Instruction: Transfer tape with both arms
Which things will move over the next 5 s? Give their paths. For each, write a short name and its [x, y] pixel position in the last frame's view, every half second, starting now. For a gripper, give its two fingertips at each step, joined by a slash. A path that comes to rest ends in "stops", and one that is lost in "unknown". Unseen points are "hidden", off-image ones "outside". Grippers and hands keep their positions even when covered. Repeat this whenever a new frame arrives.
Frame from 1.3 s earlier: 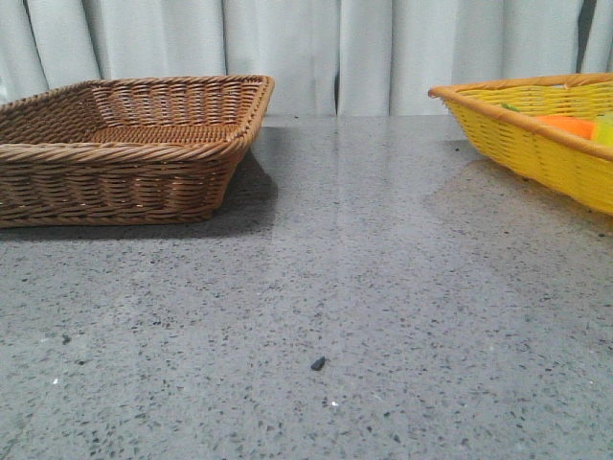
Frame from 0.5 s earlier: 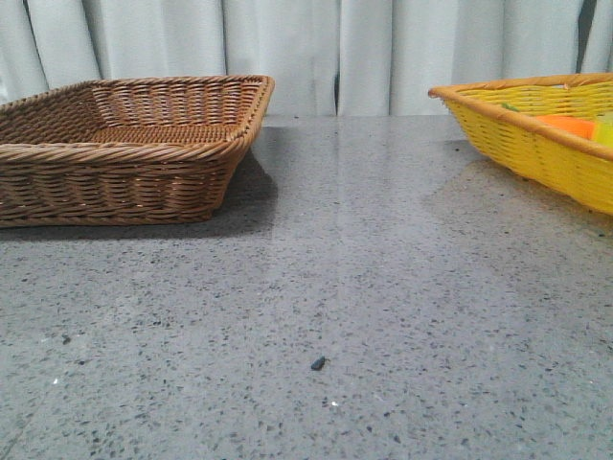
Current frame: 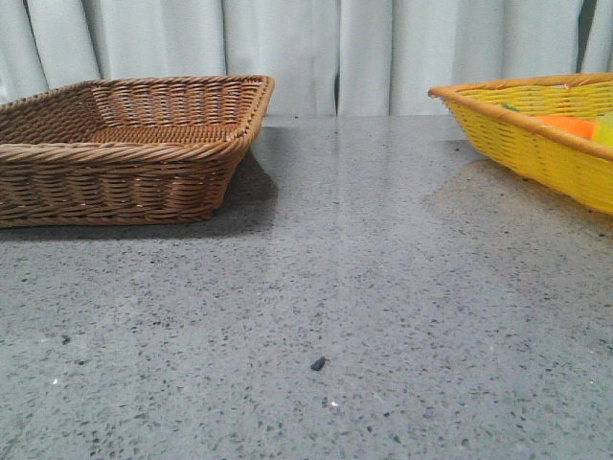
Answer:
yellow tape roll: [607, 132] [607, 132] [607, 132] [607, 132] hidden hidden hidden [371, 156] [395, 165] [411, 172] [415, 173]
right gripper: outside outside outside outside outside [592, 104]/[611, 100] outside [314, 81]/[376, 88] outside outside outside

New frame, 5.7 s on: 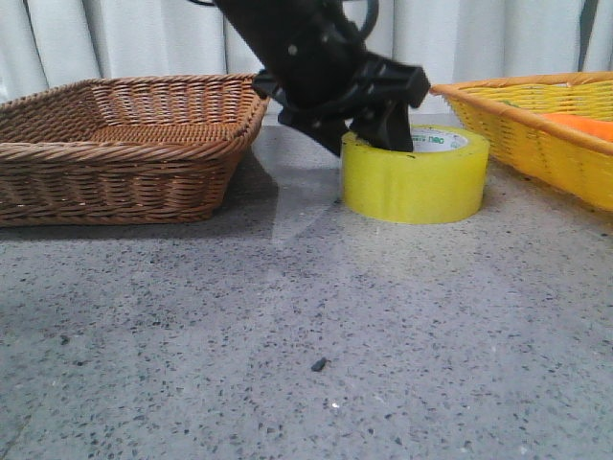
yellow tape roll: [415, 173] [421, 74] hidden [154, 61] [154, 134] stops
left gripper: [351, 161]/[406, 159] [358, 58]/[400, 58] outside outside outside outside outside outside outside outside outside

